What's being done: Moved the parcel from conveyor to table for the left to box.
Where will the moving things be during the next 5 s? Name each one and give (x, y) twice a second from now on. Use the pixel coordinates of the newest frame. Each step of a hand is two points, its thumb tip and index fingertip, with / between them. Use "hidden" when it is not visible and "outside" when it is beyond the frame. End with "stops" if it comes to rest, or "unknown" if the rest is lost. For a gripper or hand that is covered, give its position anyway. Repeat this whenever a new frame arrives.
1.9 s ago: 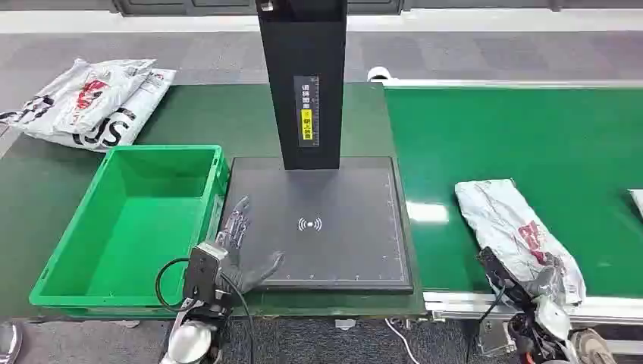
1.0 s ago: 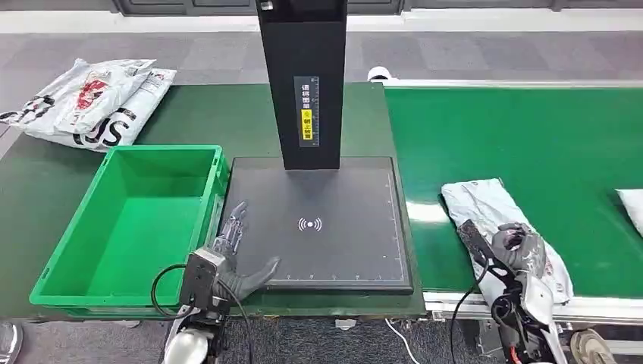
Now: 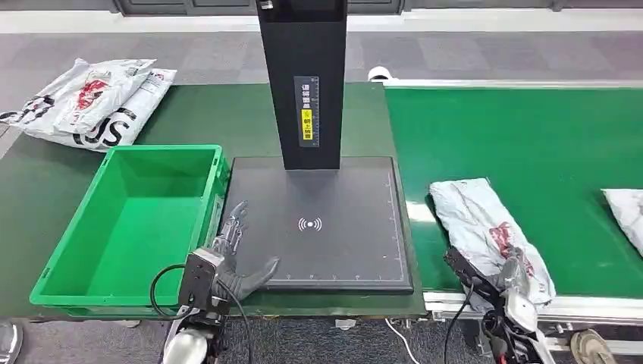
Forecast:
white parcel with small red logo: (490, 239) (479, 229) (467, 219) (403, 192) (339, 164) (306, 163) (332, 199) (347, 217) (355, 223) (360, 226) (360, 226)
white parcel with faded red print: (631, 223) (629, 229) (627, 234) (625, 239) (624, 244) (620, 247) (614, 250) (609, 252) (603, 254) (597, 254) (591, 254)
left robot hand: (277, 259)/(245, 202) (276, 259)/(244, 202) (275, 258)/(243, 202) (277, 251)/(244, 195) (278, 244)/(244, 188) (277, 240)/(243, 185) (270, 240)/(235, 186) (267, 241)/(231, 187) (267, 243)/(228, 188) (280, 242)/(249, 186) (315, 237)/(305, 180)
right robot hand: (480, 269)/(506, 248) (478, 259)/(498, 244) (476, 248)/(489, 239) (433, 224)/(443, 209) (390, 199)/(396, 179) (363, 194)/(368, 173) (371, 226)/(378, 206) (393, 237)/(420, 202) (422, 234)/(485, 172) (449, 228)/(540, 154) (471, 218)/(581, 153)

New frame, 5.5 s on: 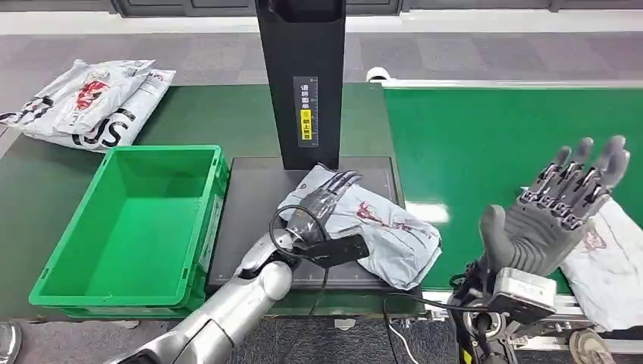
white parcel with small red logo: (360, 226) (360, 226) (360, 226) (360, 226) (360, 226) (351, 231) (340, 214) (340, 120) (285, 91) (141, 161) (115, 198)
white parcel with faded red print: (585, 254) (579, 254) (573, 254) (568, 254) (563, 254) (558, 254) (551, 254) (546, 254) (539, 253) (532, 252) (524, 251)
left robot hand: (351, 232)/(361, 175) (368, 236)/(375, 182) (381, 240)/(385, 191) (375, 245)/(378, 203) (370, 250)/(371, 215) (363, 251)/(361, 222) (355, 227)/(348, 201) (334, 138)/(328, 112) (282, 111)/(279, 86) (151, 175)/(136, 158) (154, 197)/(131, 173)
right robot hand: (493, 208)/(622, 151) (492, 205)/(621, 149) (490, 203)/(619, 147) (488, 200)/(616, 144) (487, 197)/(612, 141) (483, 196)/(607, 139) (478, 195)/(598, 140) (471, 203)/(586, 150) (472, 211)/(582, 159) (496, 232)/(607, 187) (497, 234)/(602, 193)

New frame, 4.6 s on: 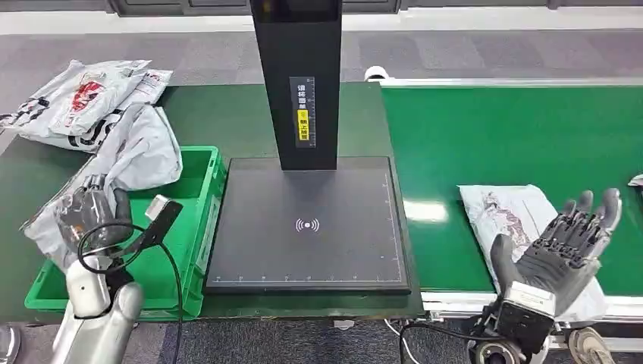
white parcel with small red logo: (109, 179) (116, 202) (124, 225) (129, 239) stops
white parcel with faded red print: (530, 251) (522, 251) (514, 251) (506, 251) (498, 250) (488, 249) (479, 243) (472, 227) (430, 179) (340, 187) (327, 211)
plump white parcel with red print: (638, 185) (637, 194) (636, 202) (635, 211) (634, 217) (633, 222) (630, 226) (628, 230) (624, 233) (619, 234) (614, 235)
left robot hand: (122, 191)/(103, 177) (162, 198)/(138, 172) (203, 206)/(172, 166) (255, 209)/(221, 155) (286, 208)/(255, 143) (296, 209)/(265, 141) (296, 209)/(266, 140) (294, 209)/(263, 139) (296, 204)/(266, 133) (305, 195)/(275, 122) (309, 190)/(279, 118)
right robot hand: (501, 237)/(614, 193) (496, 233)/(600, 193) (490, 228)/(585, 192) (476, 232)/(556, 203) (470, 263)/(534, 239) (483, 285)/(534, 267) (492, 273)/(513, 262) (491, 234)/(510, 223) (465, 180)/(482, 165) (375, 169)/(385, 151) (346, 192)/(359, 168)

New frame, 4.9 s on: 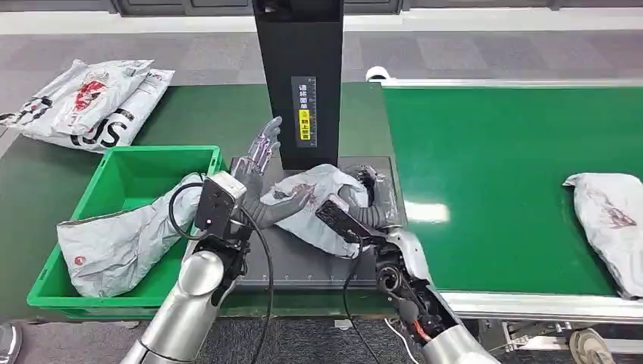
white parcel with faded red print: (327, 209) (327, 216) (328, 223) (332, 224) (337, 224) (347, 233) (350, 237) (340, 219) (326, 187) (246, 185) (122, 209)
plump white parcel with red print: (615, 235) (610, 236) (606, 236) (600, 236) (595, 236) (589, 236) (582, 236) (575, 236) (568, 236) (560, 236) (553, 236)
left robot hand: (309, 189)/(280, 118) (305, 192)/(275, 120) (300, 195)/(269, 122) (317, 212)/(304, 147) (340, 232)/(348, 178) (382, 274)/(397, 226) (374, 263)/(384, 239) (360, 215)/(367, 196) (334, 169)/(333, 142) (239, 164)/(230, 138) (105, 186)/(88, 169)
right robot hand: (345, 191)/(356, 170) (351, 196)/(373, 160) (358, 200)/(390, 151) (424, 199)/(503, 149) (504, 197)/(640, 149) (517, 184)/(641, 138) (517, 182)/(641, 136) (517, 191)/(641, 147) (521, 200)/(641, 161) (529, 211)/(641, 176) (537, 223)/(641, 191)

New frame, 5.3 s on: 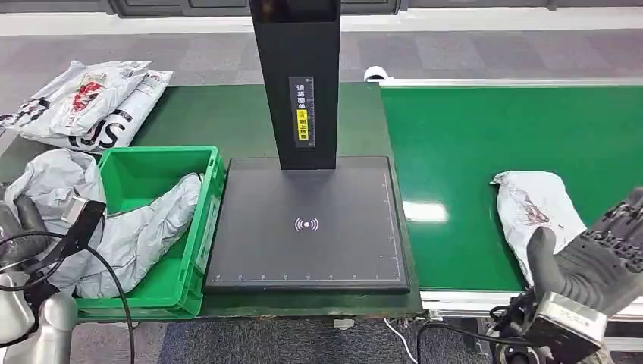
white parcel with faded red print: (48, 223) (62, 247) (66, 253) stops
plump white parcel with red print: (549, 236) (541, 236) (535, 236) (529, 236) (522, 236) (514, 236) (507, 235) (493, 234) (478, 233) (469, 233) (462, 233)
left robot hand: (24, 199)/(3, 188) (77, 210)/(50, 168) (145, 205)/(116, 150) (217, 196)/(187, 134) (289, 187)/(257, 117) (291, 190)/(258, 118) (292, 194)/(259, 119) (292, 195)/(259, 119) stops
right robot hand: (543, 230)/(641, 200) (548, 223)/(641, 195) (530, 229)/(617, 203) (506, 239)/(585, 215) (482, 248)/(554, 226) (488, 259)/(543, 240) (493, 270)/(533, 255) (497, 270)/(521, 258) (499, 254)/(510, 245) (499, 207)/(506, 197) (500, 173)/(505, 163)

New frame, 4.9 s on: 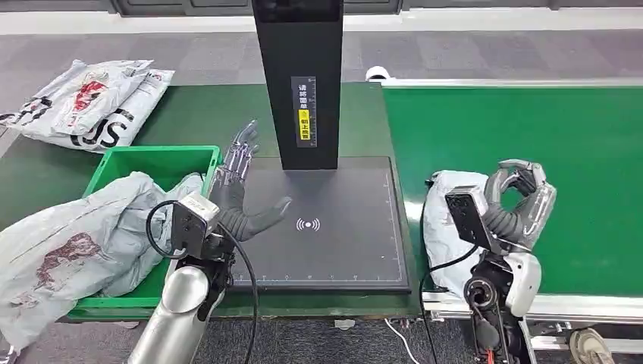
plump white parcel with red print: (463, 233) (457, 233) (451, 233) (453, 214) (460, 183) (467, 151) (469, 113) (426, 106) (391, 139) (344, 197) (340, 213)
left robot hand: (289, 199)/(255, 121) (290, 197)/(255, 118) (287, 196)/(253, 118) (284, 196)/(249, 120) (281, 197)/(245, 120) (278, 198)/(241, 120) (277, 196)/(238, 118) (277, 193)/(237, 114) (277, 187)/(236, 108) (276, 179)/(233, 100) (276, 178)/(233, 100)
right robot hand: (498, 174)/(504, 164) (468, 201)/(488, 184) (448, 244)/(481, 223) (455, 244)/(487, 225) (464, 218)/(493, 202) (472, 192)/(498, 179) (472, 166)/(500, 154) (436, 158)/(461, 142) (399, 177)/(421, 161) (348, 218)/(366, 200) (341, 230)/(360, 213)

